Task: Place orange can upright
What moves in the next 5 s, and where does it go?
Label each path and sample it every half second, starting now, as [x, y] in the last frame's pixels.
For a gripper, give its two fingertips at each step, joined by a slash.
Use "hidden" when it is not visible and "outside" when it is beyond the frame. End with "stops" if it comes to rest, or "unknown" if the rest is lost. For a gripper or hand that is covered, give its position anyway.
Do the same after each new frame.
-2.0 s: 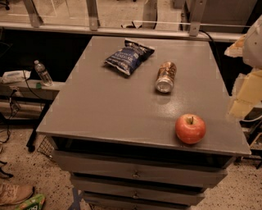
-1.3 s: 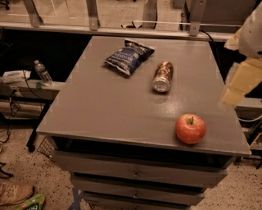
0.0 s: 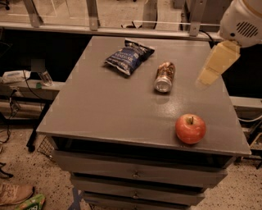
robot gripper: [199, 87]/[218, 35] [176, 75]/[209, 36] [164, 66]/[208, 42] [157, 61]/[207, 47] [149, 58]/[201, 49] [143, 56]/[196, 52] [144, 56]/[195, 61] [146, 60]/[195, 71] [146, 62]/[194, 74] [145, 63]/[193, 74] [145, 65]/[191, 75]

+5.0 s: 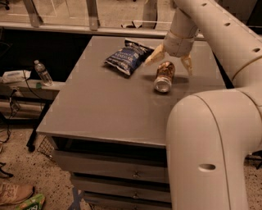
orange can: [165, 77] [167, 77] [166, 77] [167, 76] [175, 71] [179, 68] [176, 68] [177, 66] [180, 68] [180, 71] [178, 68]
robot gripper: [145, 65]/[191, 75] [154, 73]/[186, 78] [156, 74]/[180, 78] [157, 70]/[178, 76] [165, 63]/[187, 69] [170, 59]/[192, 64] [167, 57]/[189, 63] [166, 56]/[188, 59] [168, 58]/[189, 57] [167, 62]/[187, 57] [166, 59]/[186, 54]

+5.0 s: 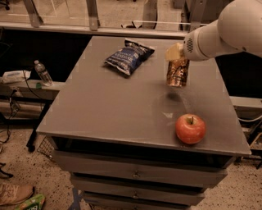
orange can: [178, 68] [180, 63] [179, 58] [177, 57] [176, 57] [176, 57] [176, 58] [175, 59] [175, 62] stops
robot gripper: [166, 59]/[186, 54] [167, 53]/[186, 47] [165, 49]/[183, 41] [162, 49]/[182, 37] [162, 48]/[181, 36] [163, 49]/[181, 37] [165, 50]/[181, 37] [164, 52]/[180, 39] [165, 54]/[181, 41] [166, 55]/[182, 43] [167, 55]/[183, 43]

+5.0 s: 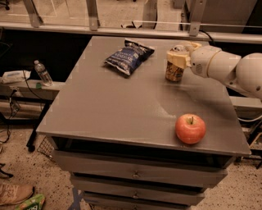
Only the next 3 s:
robot gripper: [167, 55]/[183, 43] [165, 56]/[181, 43] [164, 56]/[180, 43] [159, 60]/[184, 42] [154, 66]/[191, 39] [164, 63]/[203, 35] [182, 53]/[228, 26]

